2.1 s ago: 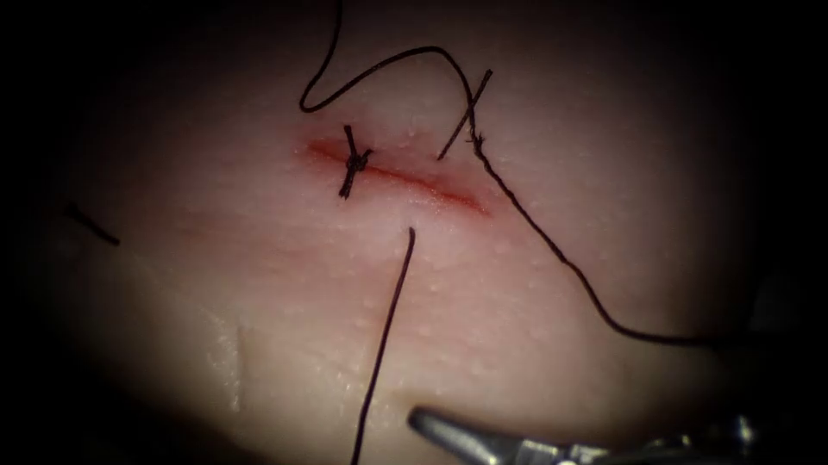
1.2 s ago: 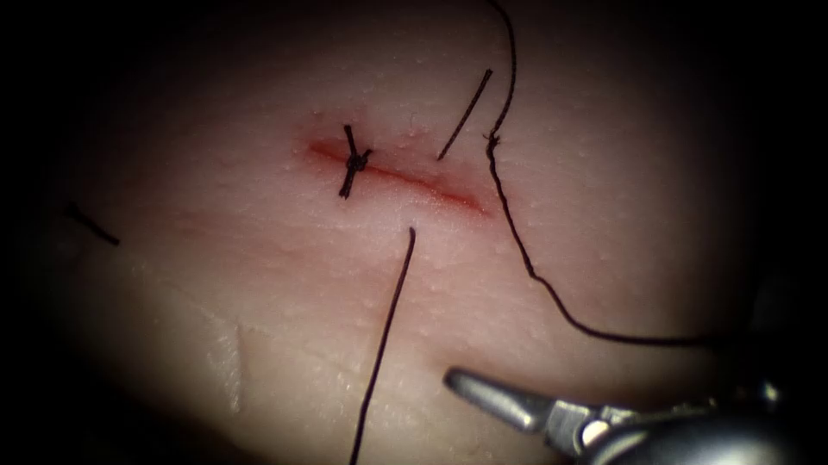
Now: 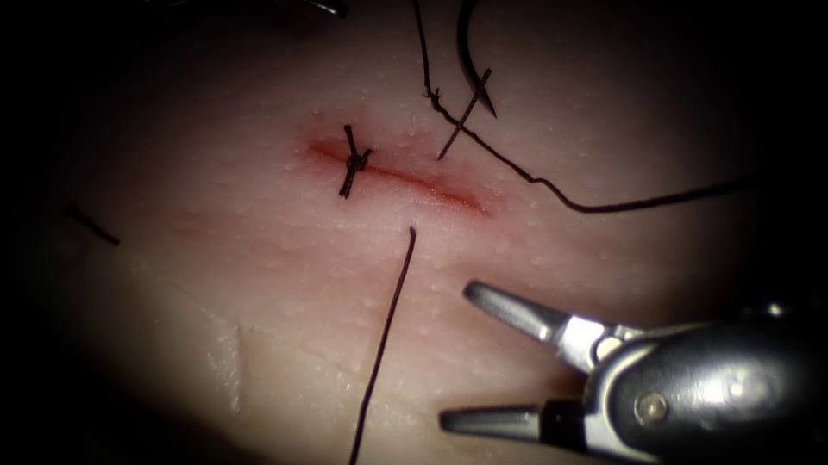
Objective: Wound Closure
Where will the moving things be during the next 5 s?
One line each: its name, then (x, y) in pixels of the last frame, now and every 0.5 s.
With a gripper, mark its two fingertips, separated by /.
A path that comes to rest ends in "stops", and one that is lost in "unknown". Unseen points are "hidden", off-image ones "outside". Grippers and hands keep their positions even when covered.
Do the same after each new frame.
black suture thread: (463, 161) (452, 145) (449, 145) stops
left gripper: (334, 0)/(344, 12) (285, 0)/(304, 141) (260, 41)/(278, 201) (286, 75)/(303, 221) (308, 92)/(318, 238) (287, 110)/(294, 252) (286, 116)/(292, 253) (276, 120)/(279, 252) (273, 124)/(274, 250) (274, 128)/(276, 248) (279, 139)/(281, 245)
right gripper: (467, 289)/(441, 420) (532, 127)/(498, 248) (634, 15)/(608, 120) (673, 32)/(644, 116) (607, 151)/(576, 232) (540, 105)/(506, 142) (492, 99)/(463, 126) (464, 94)/(431, 119) (451, 92)/(417, 114) (443, 86)/(426, 99) (440, 68)/(436, 75)

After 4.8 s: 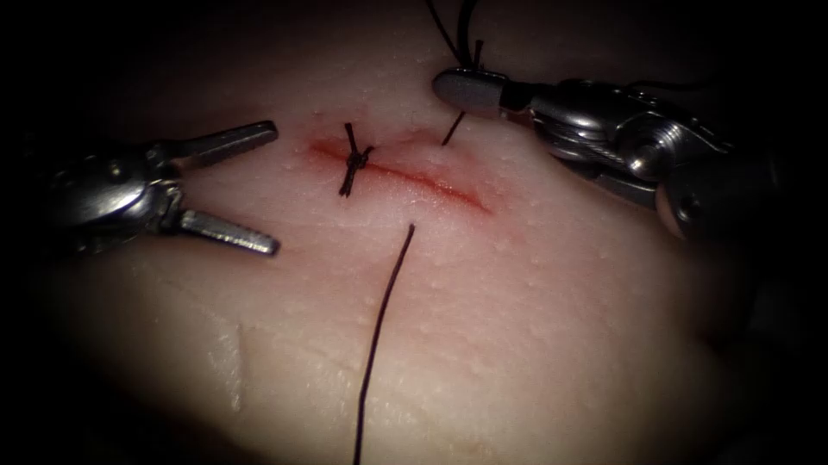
black suture thread: (448, 141) (449, 134) (448, 137) (448, 141) (448, 142) (448, 142) (444, 154) (439, 169) (437, 178) (438, 176) (425, 179)
left gripper: (276, 129)/(277, 247) (285, 154)/(287, 243) (286, 170)/(287, 256) (287, 207)/(286, 335) (324, 278)/(318, 445) (364, 328)/(351, 463) (401, 339)/(391, 437) (441, 344)/(435, 402) (475, 340)/(473, 366) (475, 323)/(472, 351) (470, 326)/(467, 353)
right gripper: (439, 81)/(435, 88) (441, 49)/(437, 56) (455, 28)/(434, 56) (504, 43)/(474, 94) (561, 119)/(536, 181) (559, 161)/(537, 228) (554, 166)/(529, 248) (552, 165)/(522, 265) (525, 159)/(494, 282) (448, 137)/(431, 260) (398, 156)/(389, 275)

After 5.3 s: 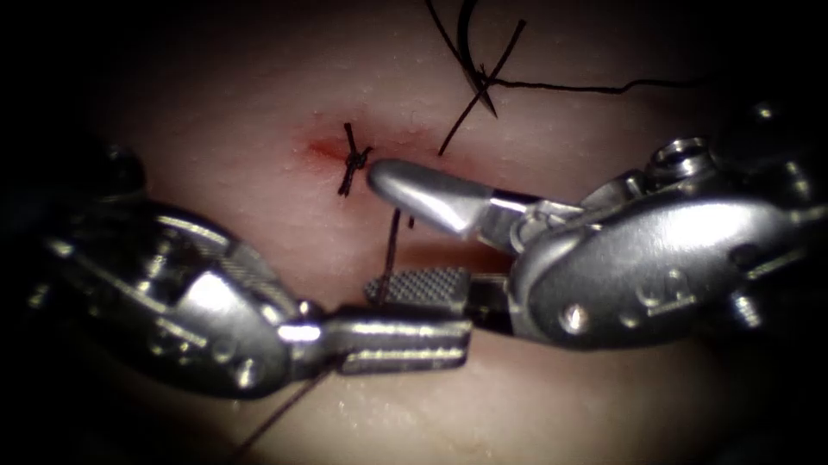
black suture thread: (417, 181) (419, 182) (418, 177) (445, 175) (456, 174) (458, 175) (456, 176) (454, 181) (453, 187) (433, 178) (414, 169)
left gripper: (467, 331)/(464, 357) (472, 337)/(468, 367) (466, 333)/(462, 362) (410, 243)/(393, 441) (373, 209)/(361, 412) (355, 245)/(352, 394) (368, 340)/(365, 402) (349, 341)/(347, 367) (310, 278)/(309, 304) (265, 259)/(265, 284) (219, 240)/(221, 265)
right gripper: (370, 173)/(365, 291) (357, 186)/(357, 297) (345, 247)/(345, 269) (422, 180)/(421, 200) (460, 162)/(457, 182) (469, 160)/(466, 180) (465, 160)/(462, 181) (479, 153)/(467, 213) (506, 142)/(479, 266) (486, 107)/(472, 180) (466, 72)/(466, 93)

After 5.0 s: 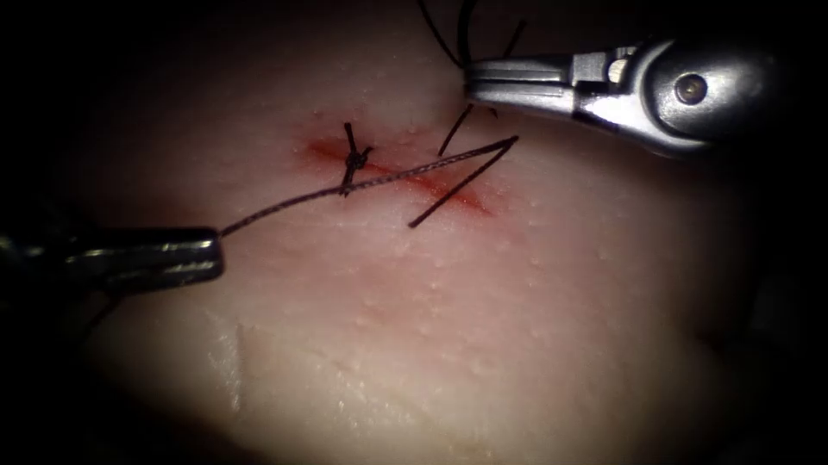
black suture thread: (414, 169) (412, 171) (411, 173) (409, 174) (411, 178) (424, 182) (414, 181) (412, 169) (412, 162) (408, 164) (415, 165)
left gripper: (219, 240)/(221, 265) (270, 204)/(271, 228) (320, 168)/(321, 191) (371, 132)/(371, 154) (374, 173)/(374, 192) (420, 207)/(420, 229) (420, 183)/(420, 208) (424, 124)/(423, 145) (430, 90)/(428, 110) (419, 85)/(417, 105) (426, 82)/(424, 101)
right gripper: (466, 72)/(466, 93) (443, 103)/(443, 122) (420, 133)/(420, 152) (397, 164)/(397, 181) (410, 121)/(410, 141) (395, 99)/(389, 147) (375, 87)/(362, 194) (359, 115)/(344, 226) (337, 129)/(323, 241) (330, 136)/(320, 248) (329, 139)/(319, 254)

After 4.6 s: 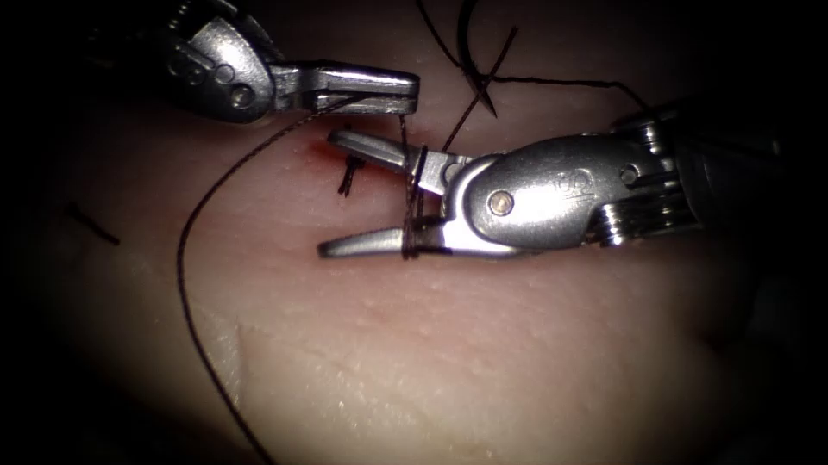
black suture thread: (408, 164) (417, 165) (428, 168) (433, 170) (432, 174) (431, 183) (425, 181) (429, 184) (431, 185) stops
left gripper: (418, 84)/(415, 105) (427, 82)/(424, 102) (427, 87)/(424, 106) (421, 105)/(419, 124) (420, 147)/(418, 164) (430, 187)/(427, 206) (413, 177)/(411, 196) (419, 193)/(417, 212) (421, 197)/(420, 217) (426, 207)/(424, 230) (425, 222)/(423, 240)
right gripper: (329, 137)/(320, 249) (331, 140)/(322, 254) (354, 141)/(345, 249) (381, 133)/(374, 231) (400, 122)/(390, 227) (399, 113)/(384, 214) (395, 109)/(382, 207) (395, 117)/(380, 213) (401, 114)/(387, 207) (403, 112)/(391, 205) (418, 97)/(403, 182)

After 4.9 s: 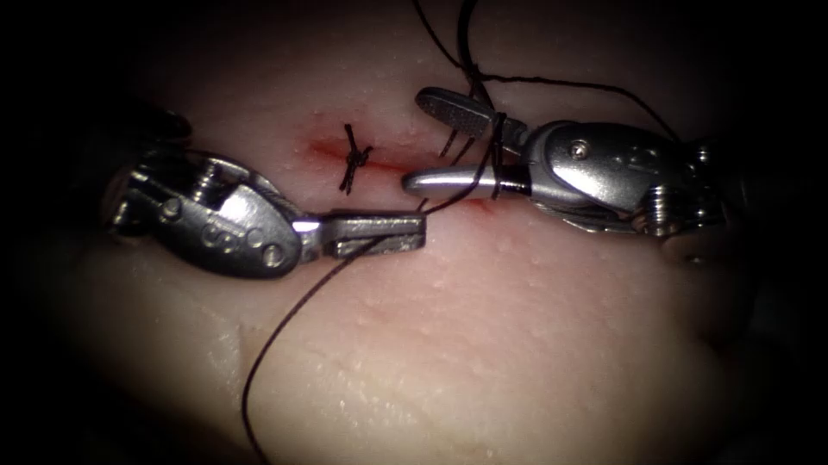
left gripper: (424, 223)/(423, 242) (426, 209)/(425, 228) (427, 195)/(427, 214) (426, 189)/(426, 208) (424, 182)/(424, 201) (428, 182)/(428, 199) (421, 206)/(420, 224) (402, 200)/(401, 218) outside outside outside
right gripper: (417, 98)/(402, 183) (430, 92)/(405, 171) (442, 87)/(408, 159) (457, 100)/(417, 159) (471, 114)/(426, 159) (457, 106)/(413, 144) (442, 95)/(430, 108) (433, 96)/(430, 102) (425, 112)/(420, 119) (415, 137)/(409, 145) (404, 163)/(398, 171)

